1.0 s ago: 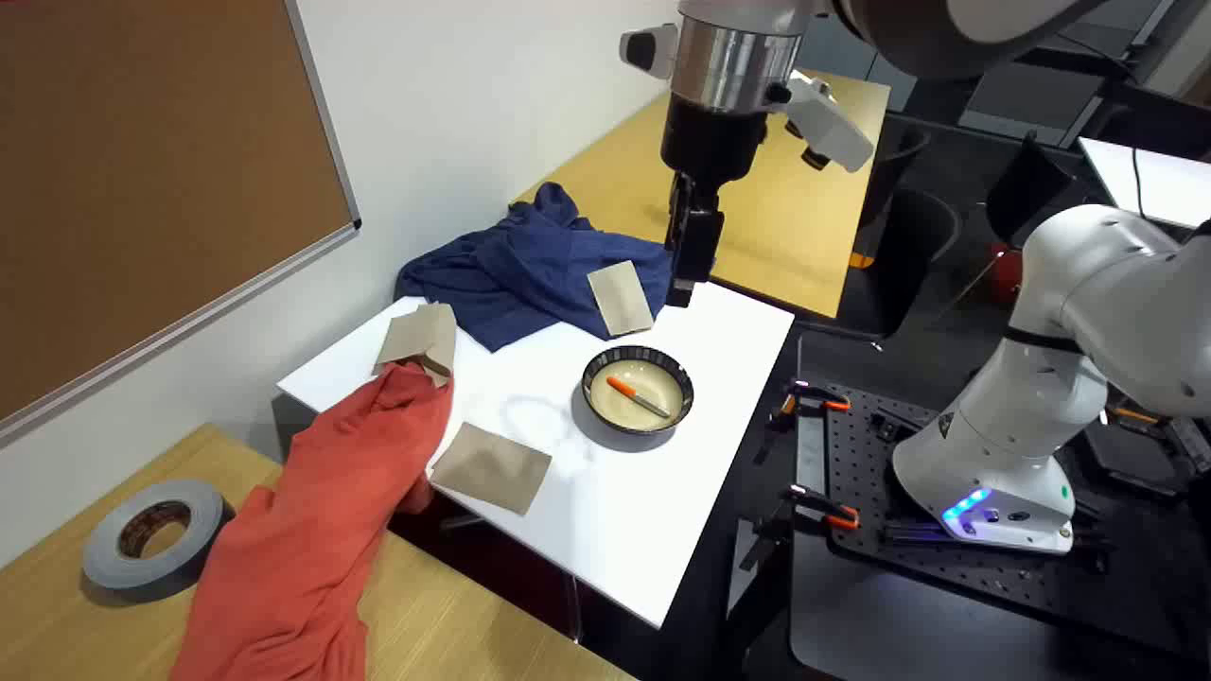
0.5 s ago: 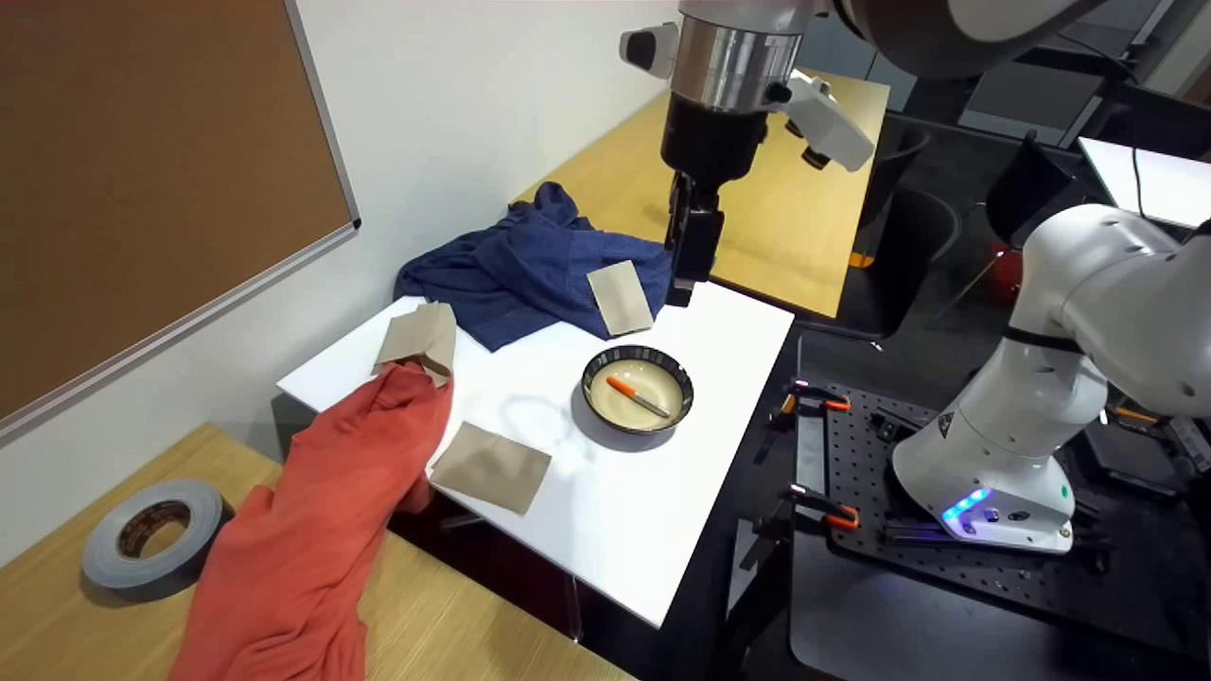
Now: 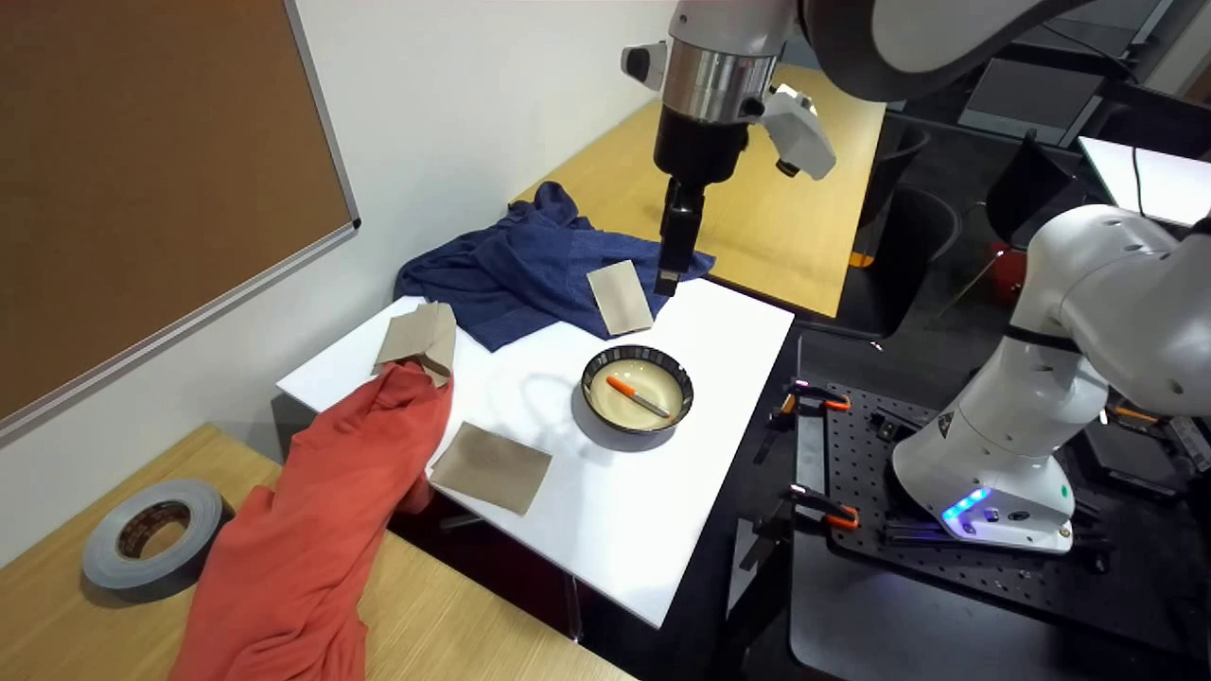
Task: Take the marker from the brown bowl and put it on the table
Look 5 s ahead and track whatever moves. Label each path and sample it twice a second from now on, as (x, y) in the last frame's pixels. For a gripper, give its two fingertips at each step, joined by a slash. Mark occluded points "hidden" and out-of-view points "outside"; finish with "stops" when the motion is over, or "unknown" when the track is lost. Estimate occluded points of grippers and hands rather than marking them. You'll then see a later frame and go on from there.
orange-capped marker: (638, 397) (638, 397) (638, 397) (638, 397) (638, 397) (638, 397) (638, 397) (638, 398) (638, 399) (636, 386) (633, 373)
black robot gripper: (664, 293)/(672, 242) (642, 315)/(661, 277) (621, 337)/(651, 312) (624, 361)/(654, 338) (628, 386)/(657, 363) (632, 394)/(658, 371) (630, 403)/(657, 380) (635, 403)/(651, 389) (640, 403)/(645, 397) (638, 393)/(644, 387) (636, 383)/(642, 376)

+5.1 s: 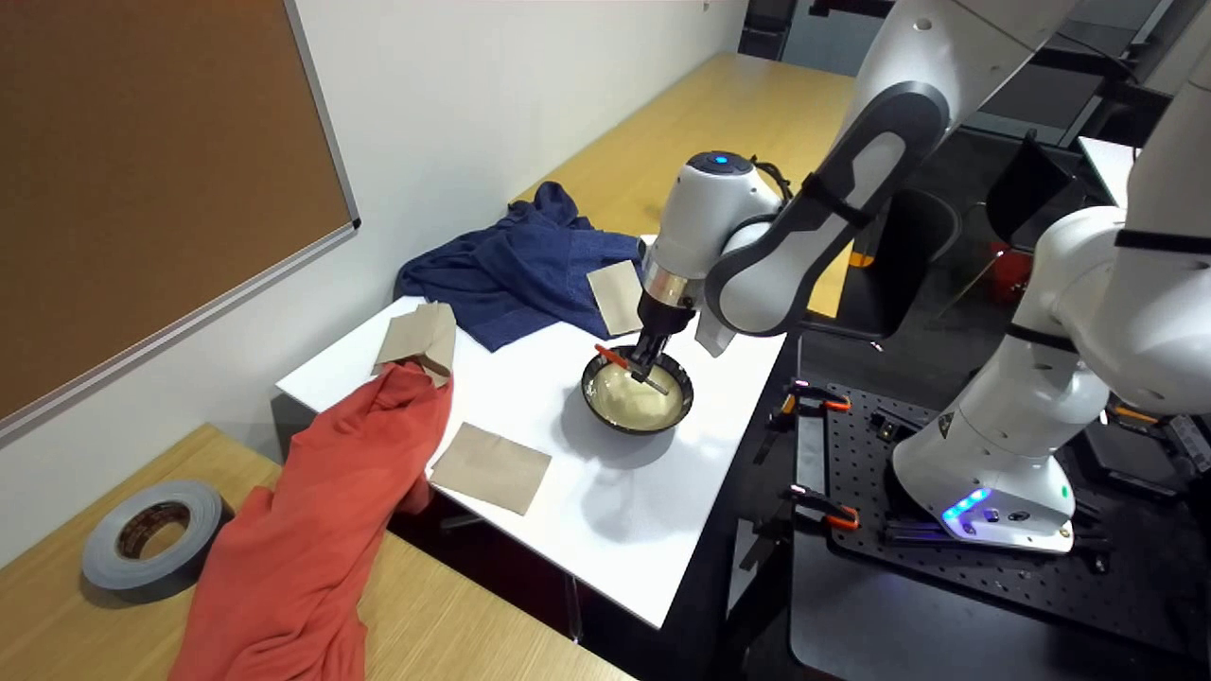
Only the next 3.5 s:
orange-capped marker: (632, 369) (632, 415) (632, 450) (613, 465) (609, 482) (605, 496) stops
black robot gripper: (636, 380)/(641, 373) (642, 426)/(646, 417) (649, 463)/(651, 454) (624, 484)/(627, 472) (611, 504)/(616, 489) (595, 510)/(608, 483) (578, 491)/(597, 460) (570, 481)/(590, 448)

